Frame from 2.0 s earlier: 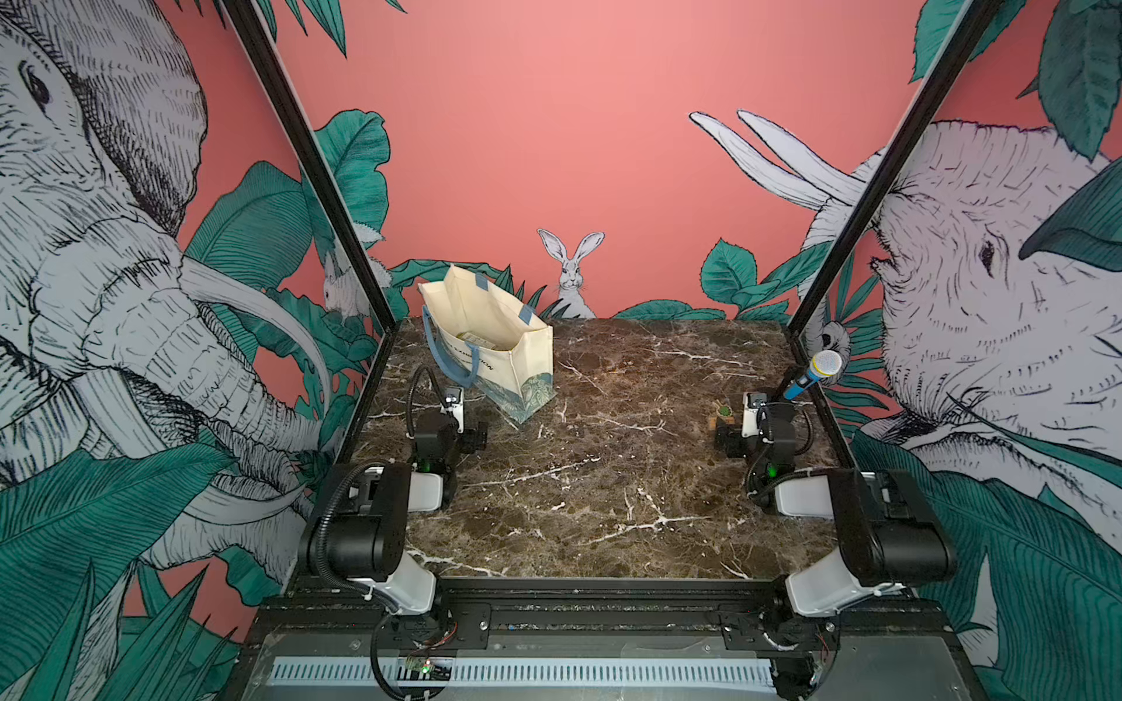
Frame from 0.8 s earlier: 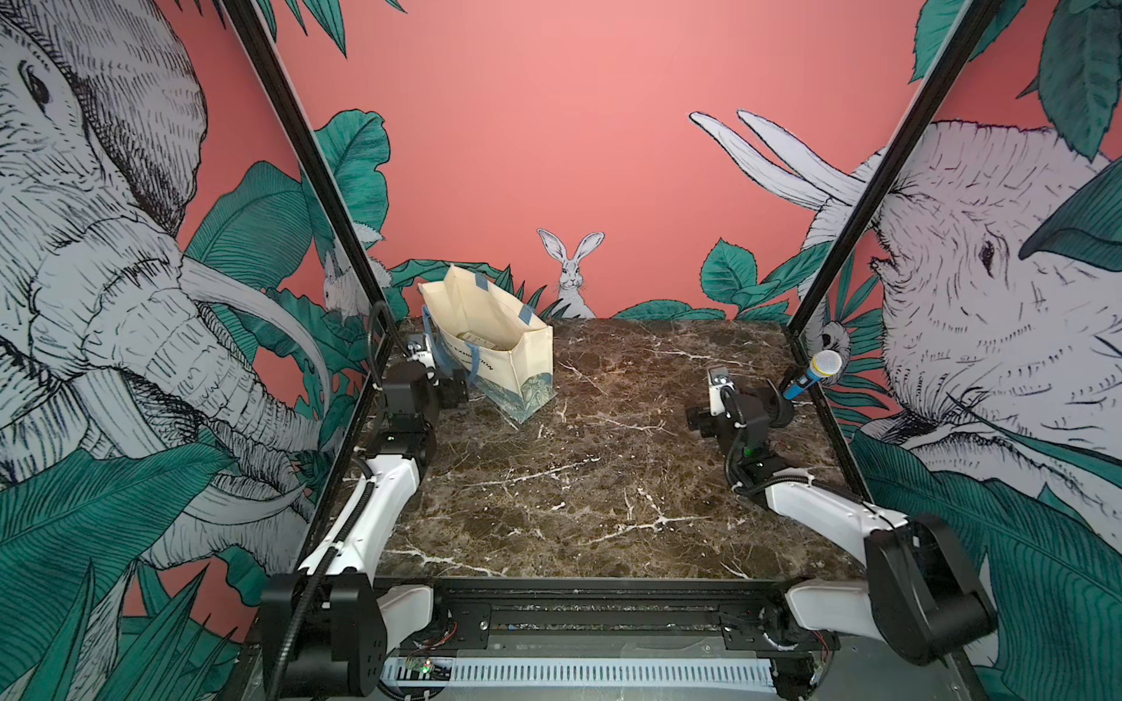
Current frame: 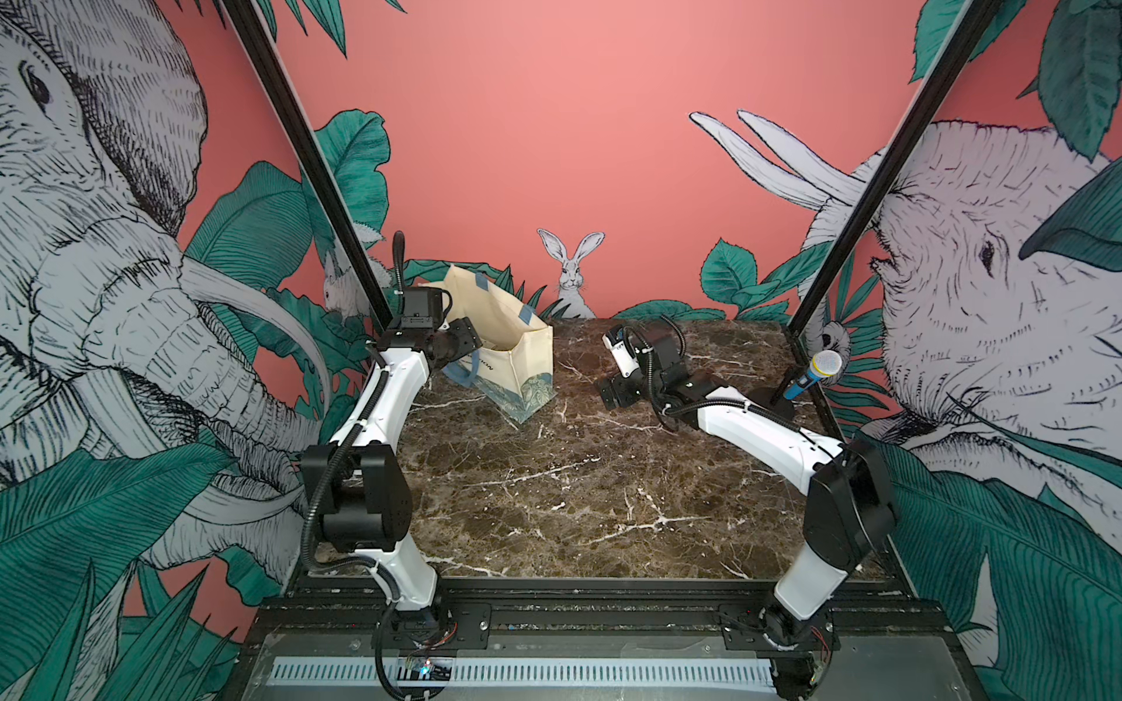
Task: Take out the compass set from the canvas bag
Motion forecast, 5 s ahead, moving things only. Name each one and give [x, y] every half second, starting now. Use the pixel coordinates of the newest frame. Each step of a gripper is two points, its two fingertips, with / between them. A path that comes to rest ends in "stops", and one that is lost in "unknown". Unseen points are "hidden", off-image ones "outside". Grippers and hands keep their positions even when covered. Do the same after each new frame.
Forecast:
cream canvas bag with blue handles: [491, 345] [496, 345] [508, 347] [556, 387] [566, 417] [568, 422] [568, 429] [569, 436] [570, 436] [584, 442] [584, 443]
clear plastic compass case: hidden hidden hidden [538, 393] [549, 421] [552, 429] [549, 435] [551, 440] [558, 439] [572, 443] [572, 443]
clear compass case with white label: hidden hidden hidden [545, 401] [556, 433] [556, 442] [552, 447] [554, 453] [563, 448] [579, 452] [579, 452]
robot's left gripper: [447, 351]/[474, 336] [459, 338]/[461, 337] [480, 336]/[481, 336] [524, 354]/[526, 353] [544, 380]/[545, 380] [544, 388]/[545, 388] [544, 393]/[546, 393] [546, 399]/[547, 399] [518, 398]/[537, 404] [532, 387]/[554, 408] [549, 384]/[564, 410]
robot's right gripper: [593, 382]/[628, 364] [594, 387]/[629, 368] [620, 380]/[658, 365] [624, 372]/[662, 361] [627, 376]/[661, 345] [630, 364]/[661, 351] [629, 380]/[657, 355] [608, 370]/[613, 363] [640, 385]/[640, 385] [657, 404]/[657, 404] [655, 405]/[656, 405]

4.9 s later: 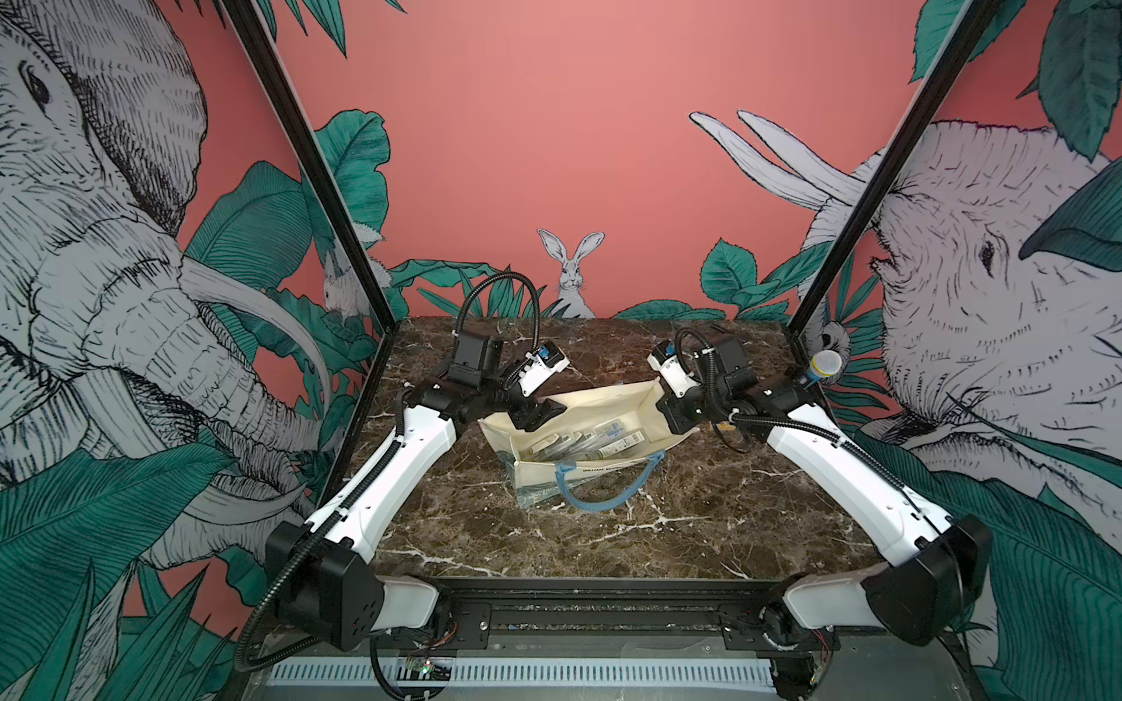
cream canvas bag with blue handles: [584, 443] [585, 443] [586, 445] [592, 457] [597, 468] stops
robot's left gripper: [548, 382]/[564, 409] [554, 399]/[555, 400] [565, 402]/[566, 404] [576, 389]/[577, 391] [578, 399]/[580, 401] [584, 405]/[585, 407] [583, 407]/[584, 409] [581, 405]/[582, 407] stops
robot's right gripper: [655, 405]/[655, 405] [658, 410]/[658, 410] [657, 408]/[671, 391] [608, 473]/[610, 463] [600, 515]/[602, 502] [566, 475]/[572, 455] [562, 474]/[574, 460] [557, 479]/[568, 469] [550, 482]/[560, 475] [547, 484]/[555, 478] [547, 486]/[553, 483]

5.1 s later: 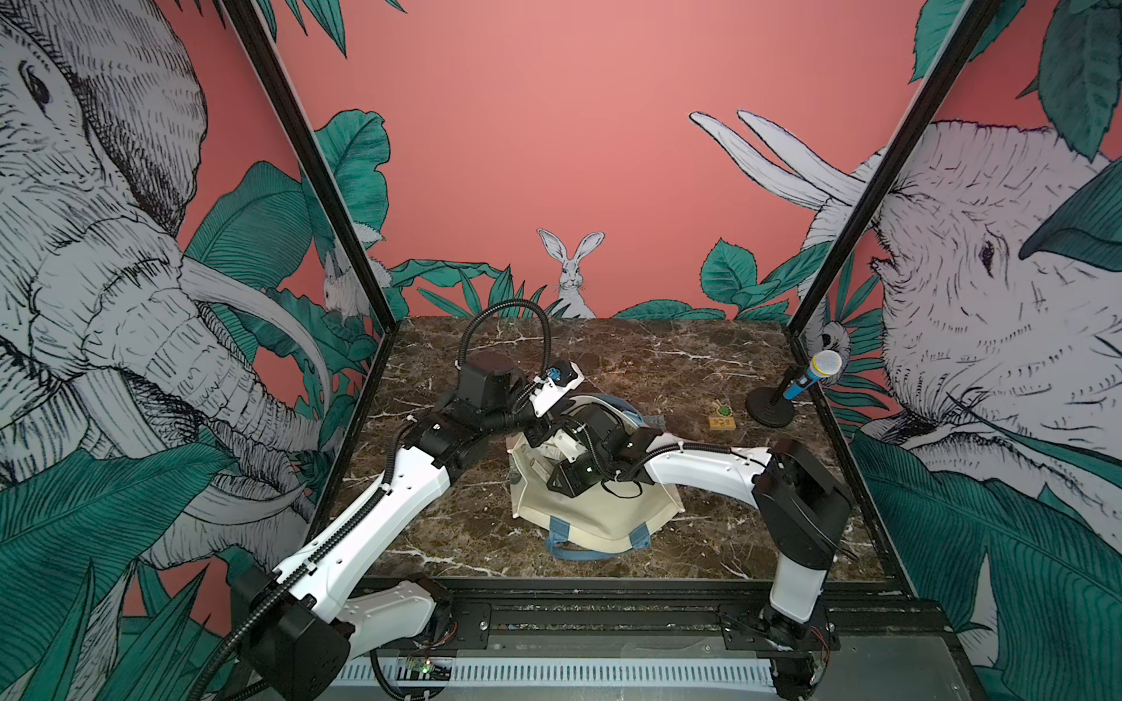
cream canvas bag with blue handles: [594, 477] [586, 468] [578, 463] stops
clear plastic compass case: [559, 456] [566, 447] [592, 433] [660, 413] [672, 446] [670, 464] [670, 473] stops
robot's left gripper: [574, 402]/[575, 404] [566, 403]/[568, 405] [546, 398]/[547, 400] [532, 394]/[533, 396] stops
robot's right gripper: [547, 486]/[553, 483] [563, 473]/[569, 470] [594, 453]/[600, 449] [666, 424]/[673, 422] [669, 470]/[675, 471] [664, 481]/[669, 483] [665, 487]/[676, 490] [665, 485]/[681, 490] [662, 475]/[680, 480] [659, 468]/[676, 473] [664, 414]/[680, 408]

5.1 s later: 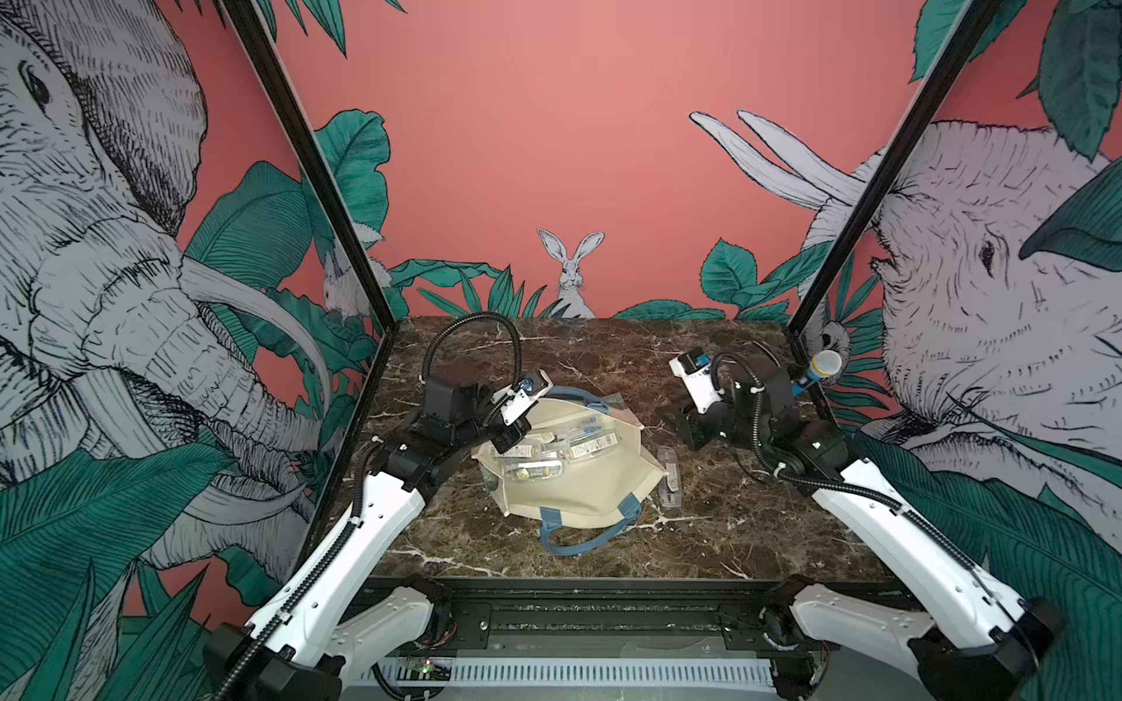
robot's left gripper: [535, 401]/[536, 403] [535, 403]/[536, 405] [538, 393]/[549, 412] [550, 406]/[553, 413] [550, 407]/[551, 409] [552, 407]/[553, 408] [557, 407]/[557, 409] [560, 412]/[561, 413] stops
robot's right gripper: [655, 412]/[668, 403] [601, 428]/[610, 411] [602, 415]/[602, 415] [603, 412]/[604, 412] [606, 414]/[608, 410] [577, 476]/[581, 463] [570, 520]/[572, 505] [536, 483]/[542, 463] [532, 471]/[542, 445] [524, 469]/[533, 448] [543, 489]/[558, 465]

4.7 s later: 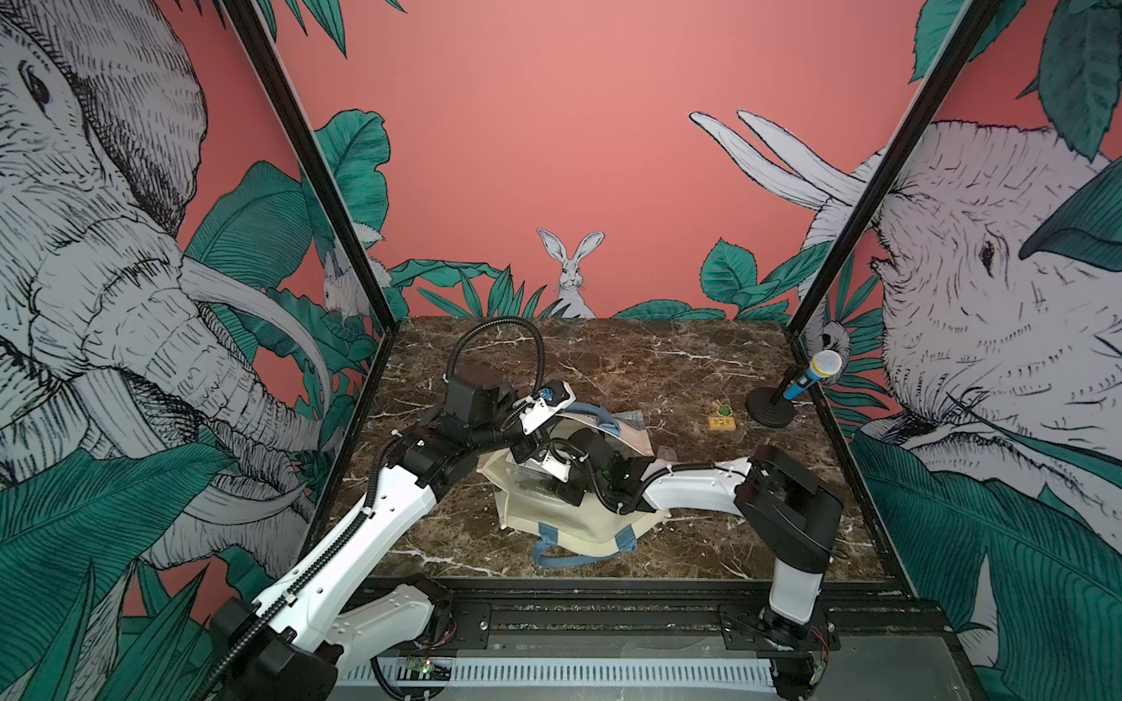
clear compass case with white label: [536, 471] [538, 477] [540, 480] [540, 482] [538, 482] [542, 484] [547, 490] [548, 493] [548, 494] [550, 494] [564, 494]
robot's right gripper: [540, 483]/[550, 462] [543, 491]/[556, 473] [552, 492]/[560, 482] [550, 504]/[565, 486] [539, 501]/[556, 480] [550, 501]/[561, 486] [560, 514]/[574, 494] [553, 515]/[569, 493] [554, 516]/[564, 502] [561, 516]/[571, 502] [566, 512]/[576, 497]

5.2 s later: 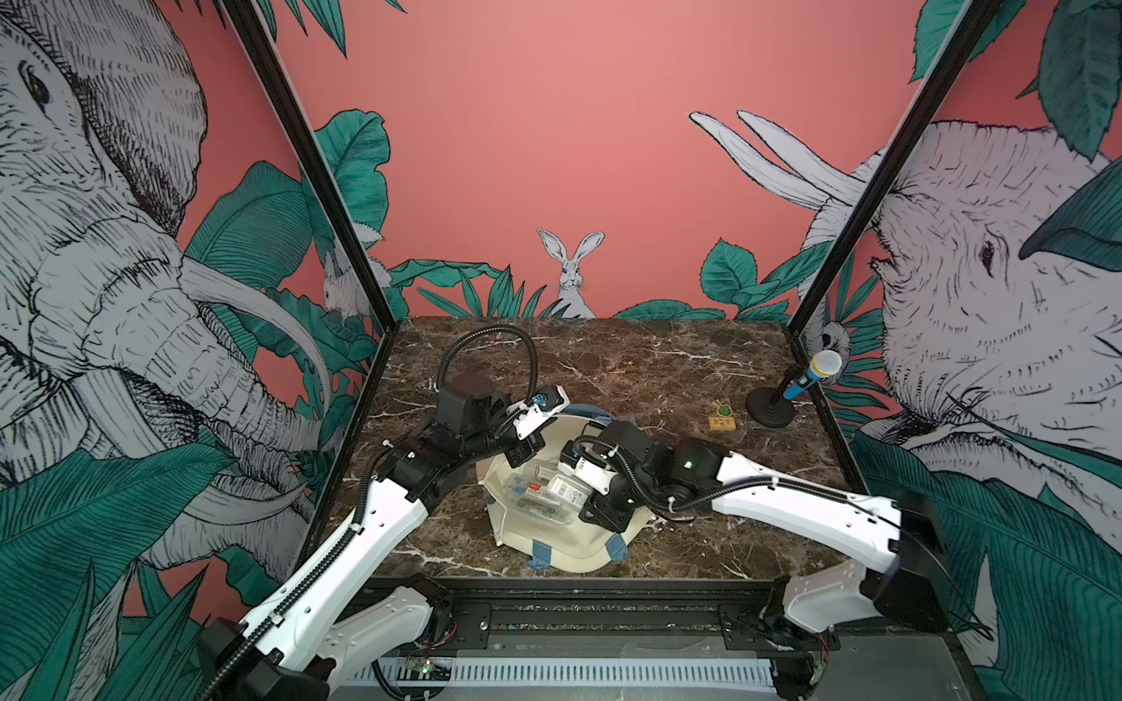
clear compass case with white label: [572, 494] [635, 461] [686, 467] [703, 471] [699, 474] [694, 476] [692, 477] hidden hidden [692, 477] [692, 477]
robot's right gripper: [580, 516]/[590, 501] [633, 485]/[645, 472] [694, 463]/[708, 465] [689, 474]/[703, 478] [685, 478]/[698, 482] [684, 477]/[702, 482] [691, 471]/[711, 475] [640, 482]/[652, 464] [555, 514]/[563, 497] [543, 511]/[552, 494] [530, 514]/[545, 487]

